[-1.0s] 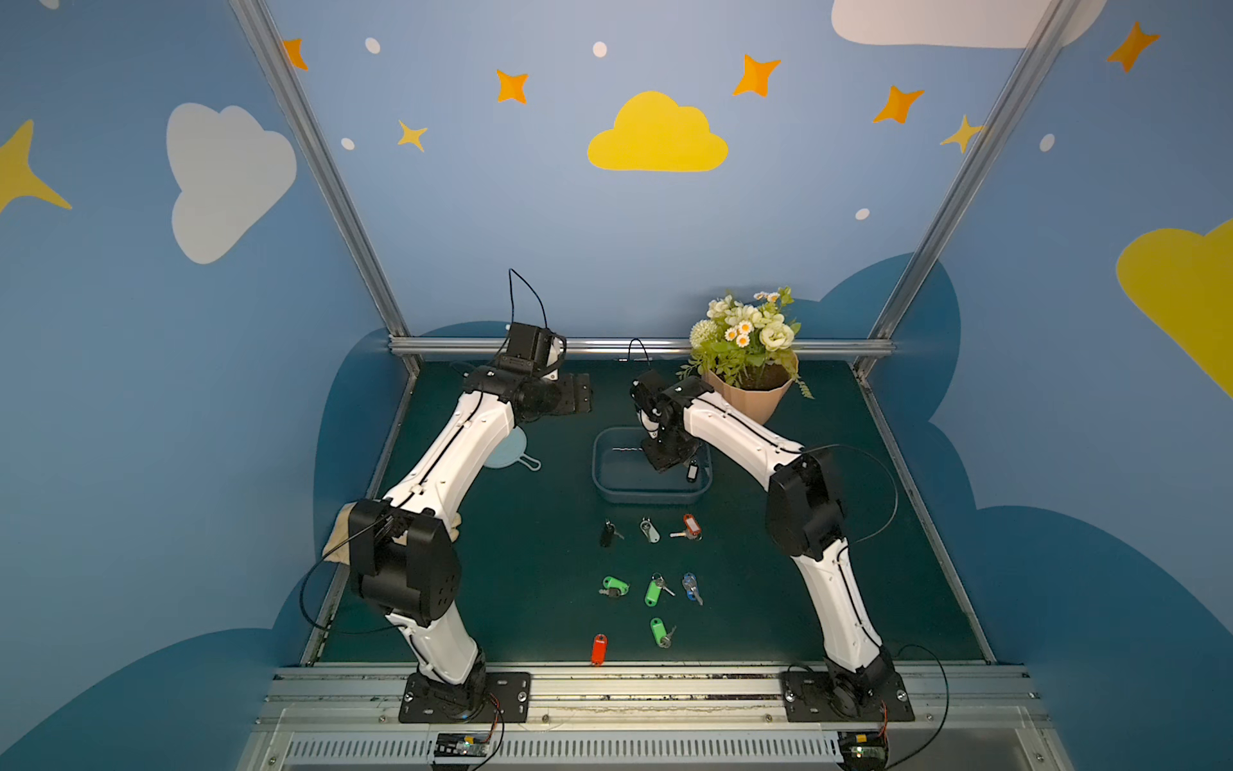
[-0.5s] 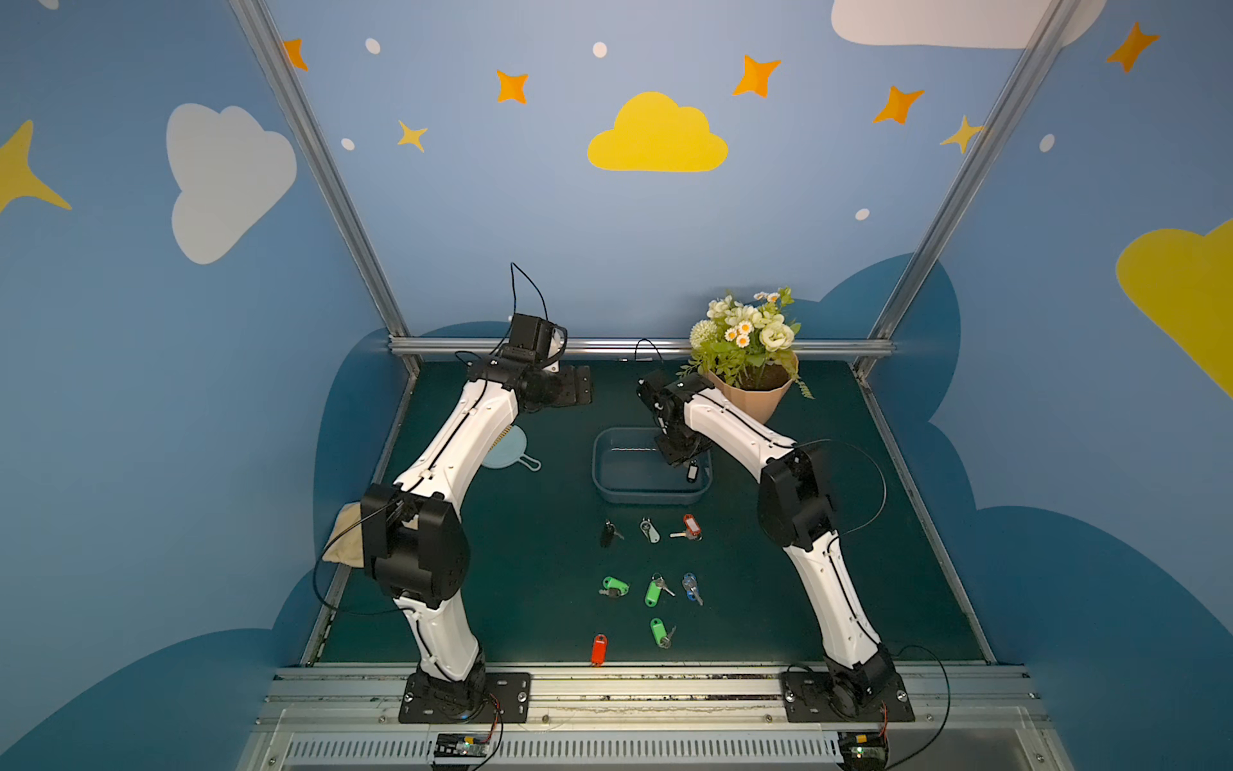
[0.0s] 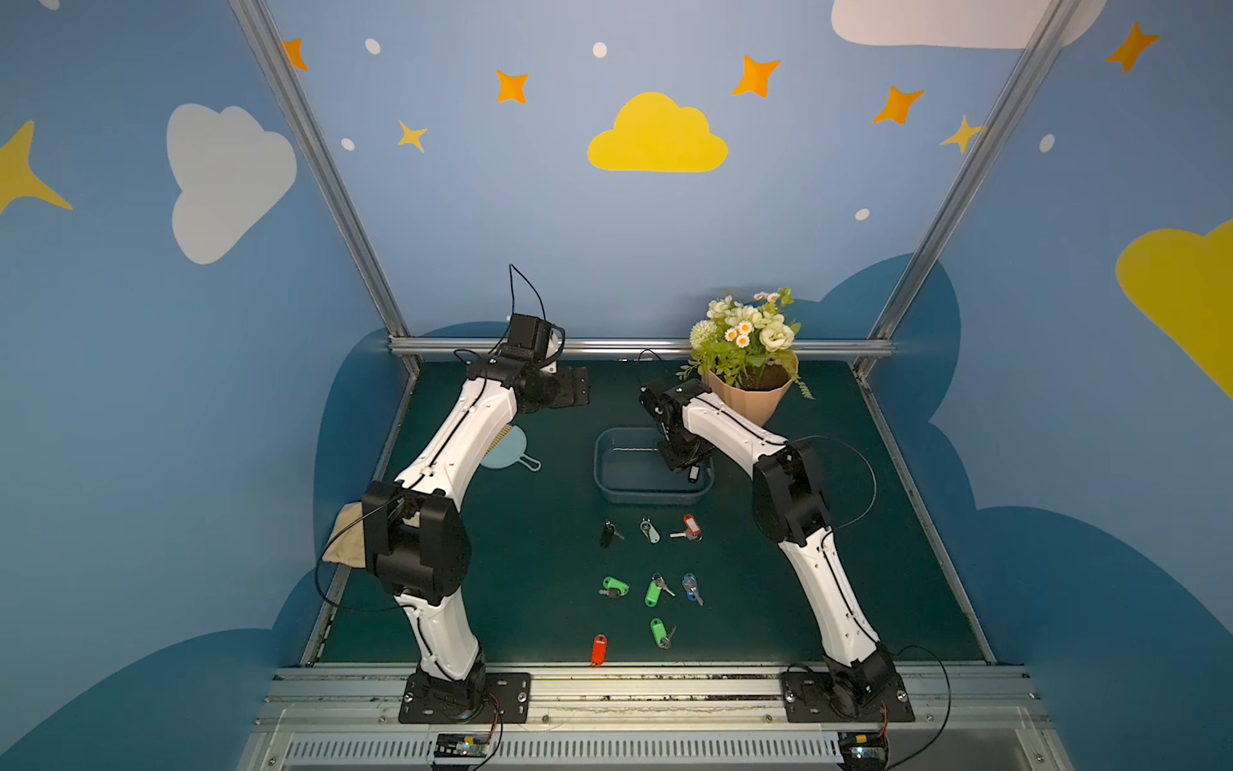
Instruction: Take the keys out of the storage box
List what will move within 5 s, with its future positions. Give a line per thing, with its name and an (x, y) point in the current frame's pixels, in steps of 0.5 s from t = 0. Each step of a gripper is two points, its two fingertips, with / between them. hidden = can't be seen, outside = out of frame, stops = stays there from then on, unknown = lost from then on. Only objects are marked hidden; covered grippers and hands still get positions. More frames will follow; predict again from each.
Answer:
key with black and white tag: (692, 470) (692, 470) (694, 516) (709, 601) (701, 617) (709, 642) (696, 634) stops
left gripper: (584, 401)/(584, 372) (584, 401)/(584, 372) (584, 406)/(584, 379) (586, 412)/(584, 393) (584, 426)/(582, 405) (582, 426)/(580, 405) (580, 427)/(578, 405) (548, 448)/(545, 417) (538, 509)/(538, 486) (522, 507)/(522, 484) (526, 505)/(526, 482)
right gripper: (678, 468)/(699, 461) (684, 466)/(692, 463) (687, 515)/(694, 511) (701, 594)/(709, 590) (701, 615)/(709, 611) (699, 634)/(707, 630) (695, 616)/(707, 608) (741, 495)/(739, 463) (762, 516)/(761, 489) (782, 505)/(782, 482) (771, 501)/(771, 475)

